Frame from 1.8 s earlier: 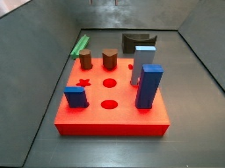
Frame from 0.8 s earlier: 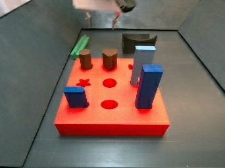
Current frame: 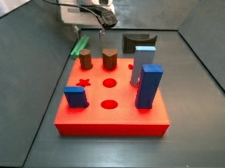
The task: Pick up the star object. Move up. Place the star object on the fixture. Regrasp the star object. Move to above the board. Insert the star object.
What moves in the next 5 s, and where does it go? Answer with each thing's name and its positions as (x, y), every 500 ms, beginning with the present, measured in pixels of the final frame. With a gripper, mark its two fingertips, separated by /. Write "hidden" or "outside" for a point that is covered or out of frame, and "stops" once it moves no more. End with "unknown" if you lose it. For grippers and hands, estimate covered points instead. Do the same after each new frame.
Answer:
green star-shaped peg: (80, 47) (80, 47) (83, 47) (85, 46) (84, 43) (82, 36) (81, 26) (79, 14) (81, 3) (89, 2) (100, 1)
gripper: (100, 41)/(81, 39) (99, 44)/(80, 43) (93, 44)/(85, 43) (93, 43)/(85, 43) (92, 42)/(84, 41) (92, 34)/(83, 33) (92, 24)/(82, 23) (90, 12)/(81, 12) outside (100, 0)/(89, 1) (111, 2)/(99, 2)

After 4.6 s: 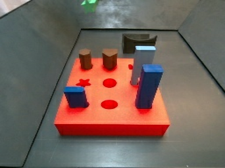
green star-shaped peg: (91, 2) (103, 1) (114, 1) (122, 0) (126, 0) (133, 0) (139, 0) (142, 5) (141, 19) (140, 32) (140, 34)
gripper: (101, 1)/(91, 1) (113, 2)/(102, 3) (122, 3)/(111, 4) (127, 2)/(116, 2) (132, 2)/(122, 1) (139, 2)/(129, 2) (144, 2)/(134, 2) (143, 17)/(134, 17) (142, 33)/(133, 32) (142, 43)/(134, 43) (149, 37)/(130, 36)

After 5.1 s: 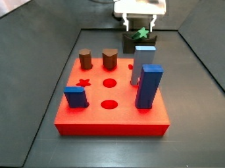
gripper: (150, 33)/(130, 33) (153, 19)/(131, 19) (160, 9)/(136, 7) outside outside outside outside outside outside (157, 16)/(132, 15) (154, 32)/(131, 32)

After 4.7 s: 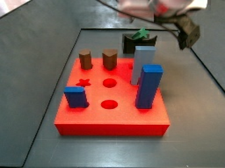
green star-shaped peg: (140, 34) (141, 30) (142, 25) (143, 7) (137, 0) hidden (117, 0) (111, 1) (109, 2) (107, 4) (87, 17)
gripper: (155, 23)/(132, 23) (149, 35)/(136, 35) (149, 24)/(139, 24) (151, 6)/(140, 5) outside outside outside outside outside outside outside

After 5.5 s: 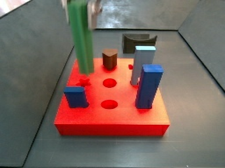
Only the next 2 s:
green star-shaped peg: (81, 38) (80, 48) (78, 53) (76, 56) (78, 53)
gripper: (93, 29)/(76, 25) (93, 33)/(77, 30) (87, 44)/(73, 40) (87, 46)/(72, 42) (90, 44)/(75, 40)

